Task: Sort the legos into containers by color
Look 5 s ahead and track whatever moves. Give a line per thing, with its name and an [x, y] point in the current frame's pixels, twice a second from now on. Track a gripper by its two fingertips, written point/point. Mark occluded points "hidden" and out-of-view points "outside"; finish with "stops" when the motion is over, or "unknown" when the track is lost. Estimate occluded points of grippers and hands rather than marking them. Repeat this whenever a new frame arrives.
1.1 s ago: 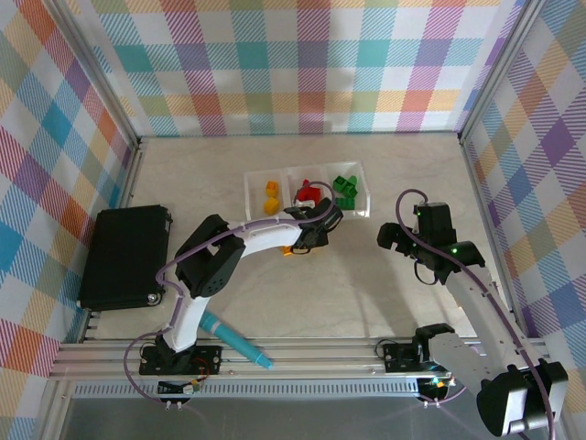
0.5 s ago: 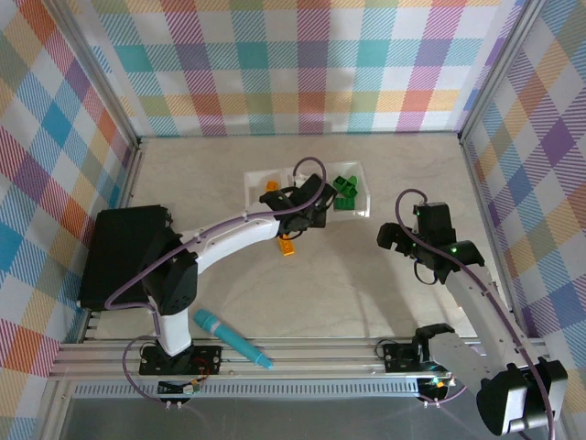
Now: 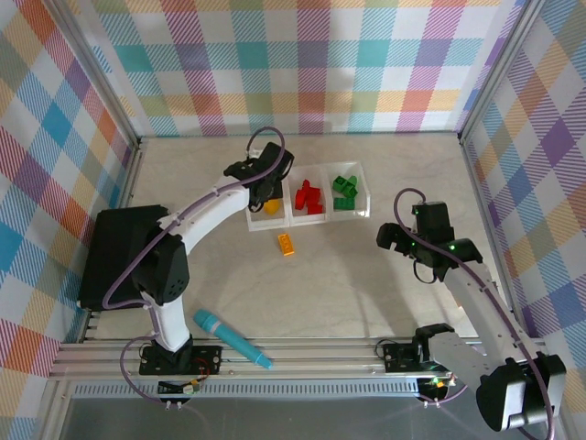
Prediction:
robot's left gripper: [255, 188]/[269, 187] [255, 192]/[267, 191] [251, 188]/[263, 187] [249, 188]/[269, 186] [257, 186]/[280, 184] [266, 239]/[290, 234] [271, 248]/[299, 242] [274, 247]/[303, 240] [275, 246]/[294, 242] [280, 244]/[291, 242] [286, 240]/[295, 239]

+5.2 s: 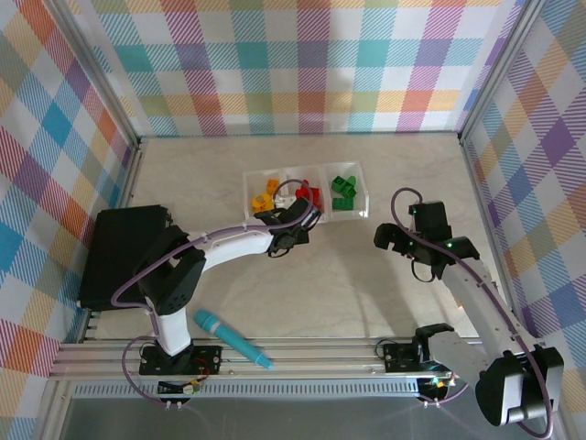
robot's left gripper: [287, 231]/[296, 230] [275, 204]/[284, 204] [256, 177]/[265, 177] [256, 173]/[263, 172] [254, 173]/[266, 171] [240, 169]/[265, 164] [214, 166]/[248, 158] [192, 206]/[228, 206] [178, 218]/[211, 214] [179, 227]/[210, 222] [189, 221]/[219, 219]
robot's right gripper: [382, 236]/[413, 245] [382, 236]/[414, 246] [381, 237]/[412, 247] [381, 240]/[413, 248] [381, 240]/[413, 249] [382, 240]/[413, 249] [383, 238]/[415, 247] [381, 205]/[414, 207] [382, 224]/[414, 222] [390, 218]/[421, 218] [389, 212]/[420, 213]

